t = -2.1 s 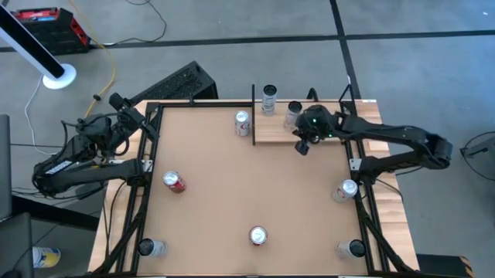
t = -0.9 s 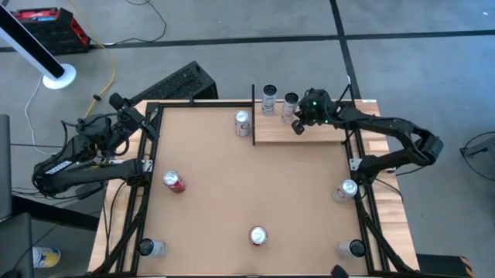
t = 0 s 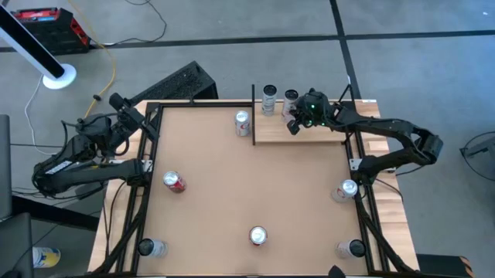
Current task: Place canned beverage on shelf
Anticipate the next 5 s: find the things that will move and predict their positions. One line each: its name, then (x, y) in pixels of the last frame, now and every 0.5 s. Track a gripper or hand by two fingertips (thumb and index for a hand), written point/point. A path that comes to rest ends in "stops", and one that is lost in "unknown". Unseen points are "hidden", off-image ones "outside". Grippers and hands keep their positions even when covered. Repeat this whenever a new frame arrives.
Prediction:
robot's left gripper: (149, 95)/(162, 108) (149, 95)/(162, 108) (149, 95)/(162, 108) (149, 95)/(162, 108) (149, 95)/(162, 108) (149, 95)/(162, 108) (149, 95)/(162, 108) (149, 95)/(162, 108) (176, 100)/(187, 114) (222, 108)/(226, 120) (238, 111)/(239, 124)
robot's right gripper: (289, 112)/(290, 112) (290, 119)/(290, 119) (287, 127)/(287, 126) (284, 122)/(285, 122) (284, 118)/(284, 118) (283, 118)/(283, 118) (283, 131)/(283, 131) (261, 169)/(261, 169) (256, 177)/(256, 176) (262, 172)/(262, 172) (263, 177)/(263, 176)

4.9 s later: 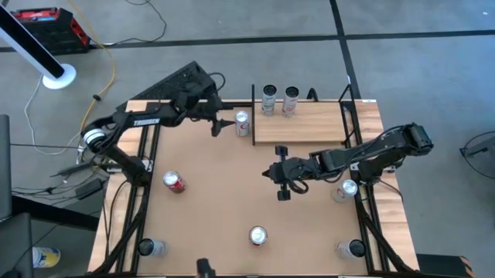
silver soda can: (242, 124) (242, 124) (242, 124) (242, 124) (242, 124) (242, 124) (242, 124) (242, 124) (241, 125) (240, 134) (244, 171)
human hand: outside outside (202, 276)/(196, 268) (202, 276)/(196, 270) (201, 276)/(196, 271) (209, 276)/(205, 271) (213, 276)/(209, 268) (214, 276)/(210, 268) outside outside outside
robot's left gripper: (235, 108)/(236, 121) (240, 105)/(243, 118) (237, 94)/(243, 106) (237, 93)/(244, 106) (233, 94)/(242, 110) (240, 105)/(244, 120) (242, 104)/(246, 120) (243, 108)/(247, 124) (244, 113)/(248, 128) (241, 125)/(243, 136) (254, 167)/(250, 182)

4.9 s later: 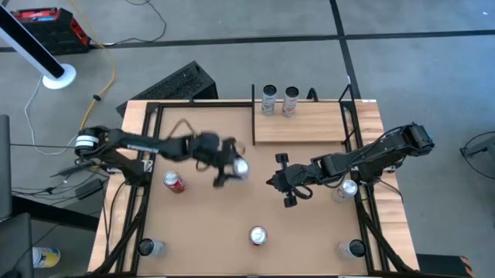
silver soda can: (240, 169) (260, 179) (259, 176) (259, 175) (259, 175) (259, 175) hidden (259, 175) stops
robot's left gripper: (247, 161)/(244, 175) (266, 171)/(263, 186) (265, 165)/(262, 183) (264, 161)/(261, 180) (220, 126)/(222, 148) (180, 103)/(190, 125) (170, 91)/(185, 111) (166, 91)/(181, 111) (150, 89)/(167, 108) stops
robot's right gripper: (267, 183)/(266, 182) (270, 180)/(270, 179) (276, 174)/(276, 174) (275, 173)/(275, 172) (273, 177)/(273, 176) (257, 179)/(257, 173) (259, 185)/(259, 168) (261, 178)/(262, 159) (260, 179)/(259, 160) stops

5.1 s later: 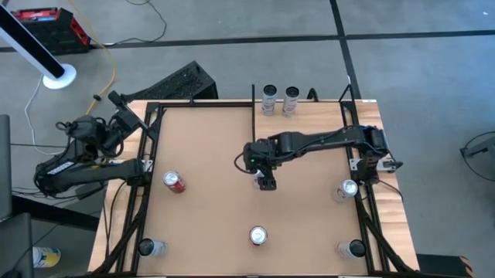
silver soda can: (259, 175) (259, 175) (259, 175) (263, 172) (279, 150) (295, 123) (306, 117) stops
robot's right gripper: (259, 181)/(258, 162) (261, 181)/(260, 162) (259, 180)/(259, 163) (262, 177)/(261, 163) (281, 154)/(282, 140) (295, 122)/(300, 111) (304, 117)/(311, 107) (307, 117)/(315, 105) (304, 116)/(312, 105) (306, 136)/(308, 130) (305, 125)/(306, 124)

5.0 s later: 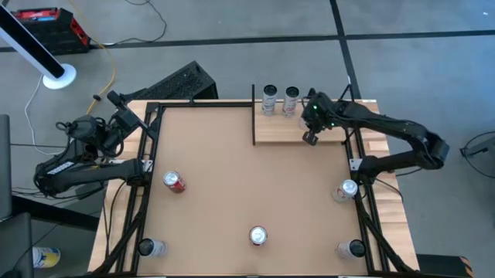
silver soda can: (308, 118) (309, 114) (310, 110) (311, 107) stops
robot's right gripper: (305, 125)/(306, 124) (310, 121)/(310, 121) (313, 115)/(314, 115) (310, 112)/(310, 112) (311, 112)/(312, 112) (288, 160)/(288, 160) (284, 224)/(284, 223) (273, 206)/(273, 204) (272, 204)/(272, 203) (249, 216)/(249, 214) (245, 240)/(242, 232)

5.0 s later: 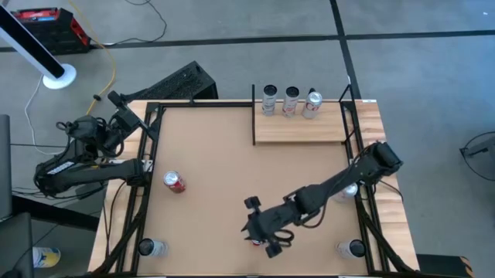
red soda can: (258, 236) (258, 236) (258, 236) (258, 236) (258, 236) (258, 236) (262, 228) (283, 194) (303, 161) (319, 132) (324, 124)
robot's right gripper: (245, 240)/(242, 232) (256, 241)/(249, 221) (262, 241)/(254, 221) (264, 243)/(254, 224) (263, 247)/(253, 229) (262, 244)/(254, 230) (263, 230)/(258, 216) (278, 207)/(275, 192) (306, 168)/(308, 155) (319, 130)/(325, 119) (321, 122)/(329, 113)

